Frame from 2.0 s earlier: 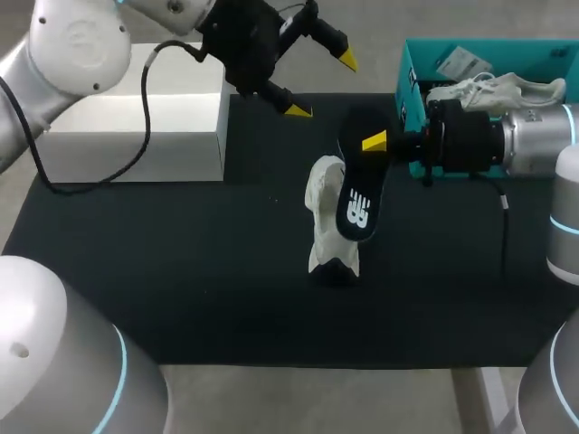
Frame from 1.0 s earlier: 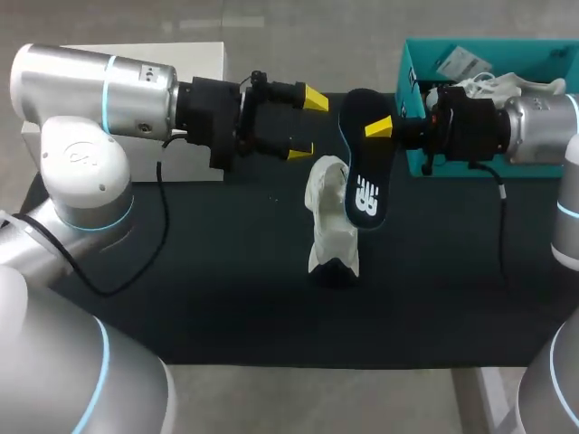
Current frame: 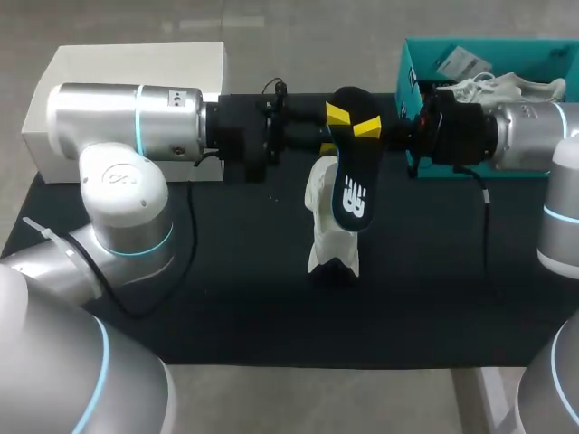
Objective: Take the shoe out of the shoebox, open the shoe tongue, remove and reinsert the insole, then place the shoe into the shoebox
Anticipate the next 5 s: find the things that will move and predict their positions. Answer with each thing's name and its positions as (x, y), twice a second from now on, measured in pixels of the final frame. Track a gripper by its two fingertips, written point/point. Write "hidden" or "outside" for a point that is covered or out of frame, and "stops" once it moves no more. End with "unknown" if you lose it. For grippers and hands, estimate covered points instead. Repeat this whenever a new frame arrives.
black insole: (356, 157) (355, 158) (353, 157) (347, 159) (346, 164) (342, 168) (339, 166) (338, 166) (337, 179) (340, 206) (338, 217)
robot's left gripper: (349, 122)/(345, 138) (347, 131)/(346, 135) (346, 134)/(345, 135) (336, 136)/(335, 137) (335, 139)/(335, 140) (330, 146)/(329, 148) (326, 145)/(326, 146) (326, 144)/(326, 145) (324, 158)/(324, 159) (322, 189)/(322, 190) (317, 193)/(317, 194)
robot's right gripper: (354, 133)/(353, 136) (353, 134)/(352, 136) (359, 126)/(357, 140) (403, 113)/(397, 155) (406, 143)/(410, 181) (474, 144)/(489, 175) (516, 131)/(540, 161) stops

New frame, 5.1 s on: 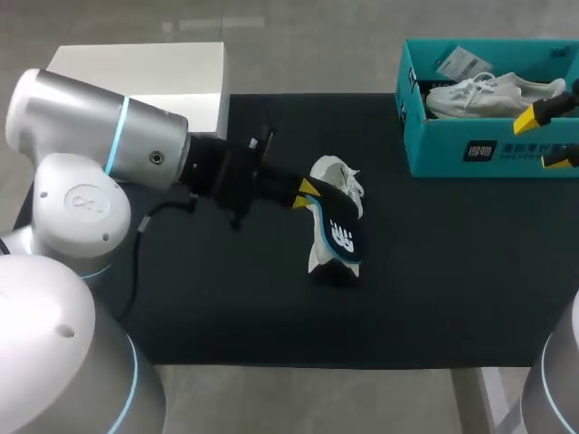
black insole: (337, 218) (340, 242) (342, 237) (344, 232) (345, 227) (341, 223) (340, 215) stops
robot's left gripper: (317, 198)/(316, 199) (327, 224)/(327, 226) (334, 213)/(334, 214) (342, 212)/(342, 213) (332, 215)/(331, 216) (329, 218)/(328, 219) (329, 210)/(328, 211) (326, 206)/(326, 207) (325, 210)/(324, 211) (328, 210)/(327, 215) (333, 209)/(329, 220)

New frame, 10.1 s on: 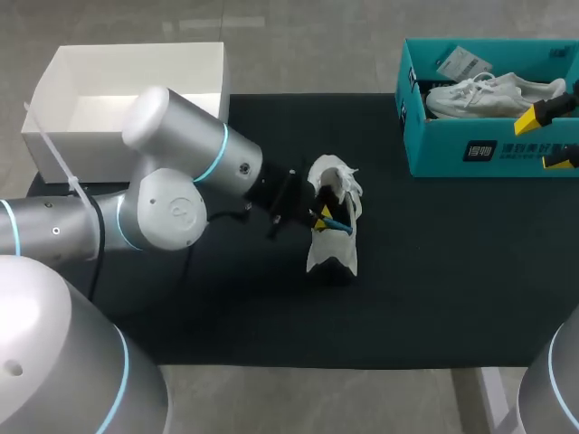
robot's left gripper: (329, 221)/(327, 225) (335, 223)/(335, 224) (332, 216)/(328, 226) (327, 229)/(327, 229) (335, 220)/(332, 226) (327, 217)/(326, 218) (326, 217)/(326, 217) (329, 232)/(329, 232) (338, 231)/(338, 231) (331, 240)/(331, 240) (333, 252)/(333, 252)

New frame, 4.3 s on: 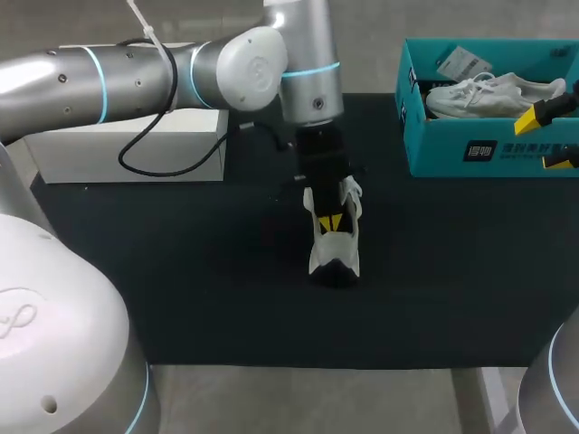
robot's left gripper: (332, 232)/(332, 232) (331, 248)/(331, 248) (337, 255)/(337, 255) (340, 245)/(340, 245) (330, 247)/(330, 247) (338, 251)/(338, 251) (343, 249)/(343, 249) (341, 256)/(341, 256) (340, 240)/(340, 240) (341, 246)/(341, 246) (340, 235)/(340, 235)

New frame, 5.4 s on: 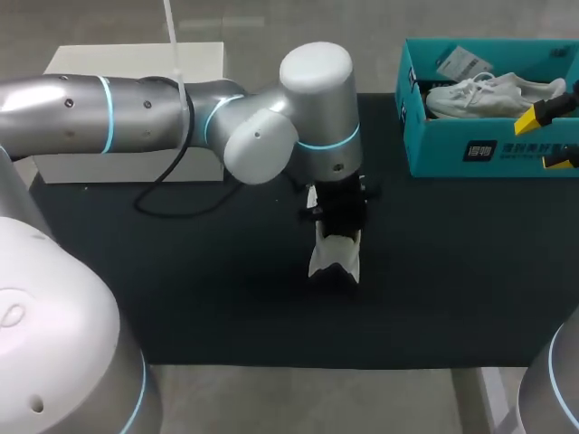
robot's left gripper: (345, 240)/(345, 240) (341, 222)/(341, 222) (342, 221)/(342, 221) (339, 218)/(339, 218) (339, 217)/(339, 217) (339, 211)/(328, 210) (354, 216)/(322, 215) (360, 215)/(317, 214) (362, 208)/(318, 207) (363, 187)/(319, 188) (351, 176)/(334, 177)

